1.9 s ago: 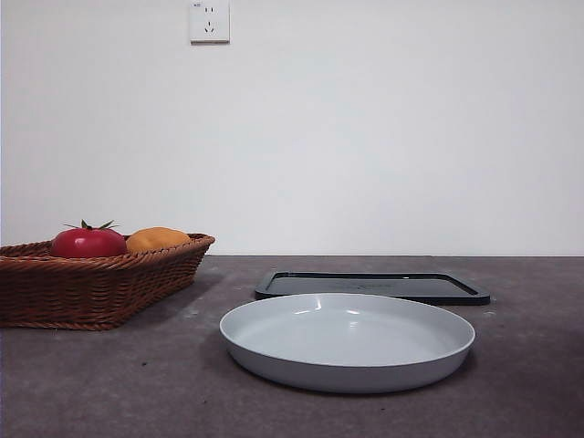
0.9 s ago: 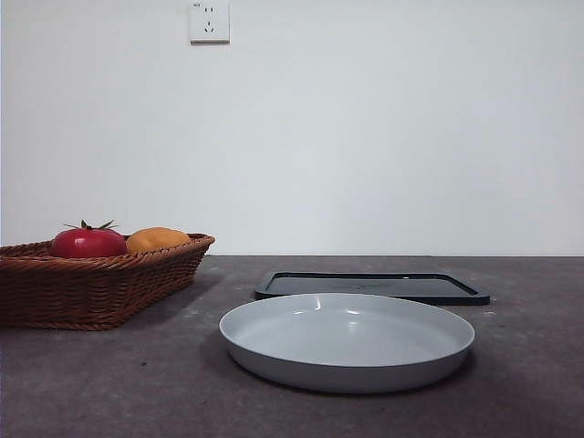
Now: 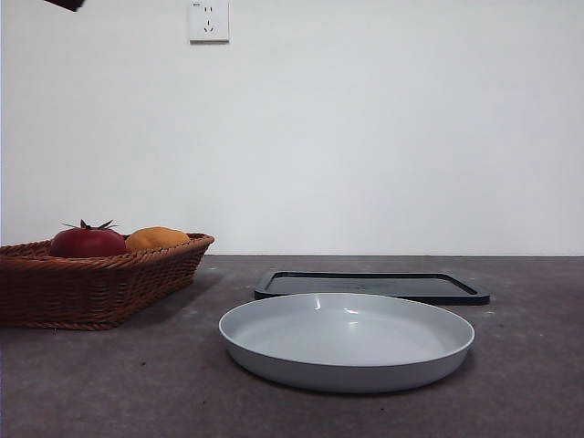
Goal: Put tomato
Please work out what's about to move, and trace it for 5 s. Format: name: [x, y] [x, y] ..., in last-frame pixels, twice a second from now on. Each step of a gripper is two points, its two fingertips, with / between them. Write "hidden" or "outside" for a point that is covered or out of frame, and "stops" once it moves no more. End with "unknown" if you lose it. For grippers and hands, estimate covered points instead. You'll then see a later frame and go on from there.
red tomato: [89, 261] [89, 261] [89, 261] [89, 261] [89, 261] [86, 251] [109, 196] [201, 160] [320, 216] [329, 300] [329, 300]
left gripper: [76, 11]/[123, 0] [72, 28]/[126, 0] [49, 70]/[118, 36] [45, 156]/[129, 139] [58, 234]/[139, 228] [52, 255]/[132, 257] [81, 199]/[156, 215] [171, 165]/[255, 187] [287, 222]/[380, 240] [297, 303]/[387, 329] [300, 273]/[390, 282]

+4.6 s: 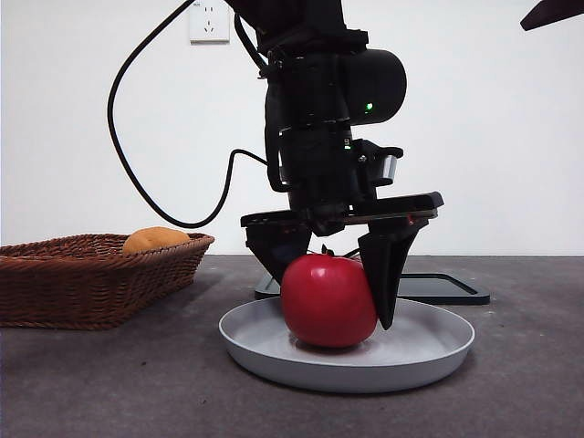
red tomato: [329, 300] [329, 300] [329, 300] [329, 300] [329, 300] [329, 300] [335, 299] [340, 276] [342, 252] [359, 262] [357, 261]
left gripper: [297, 303]/[387, 329] [301, 265]/[391, 268] [244, 124]/[330, 115] outside outside outside outside outside outside outside outside
right gripper: [479, 0]/[523, 27] [479, 0]/[523, 27] [479, 0]/[523, 27] [479, 0]/[523, 27] [451, 0]/[495, 43] [377, 62]/[434, 107] [286, 233]/[368, 242] [294, 305]/[372, 286] [308, 274]/[369, 257] [330, 276]/[380, 267] [316, 123]/[377, 131]

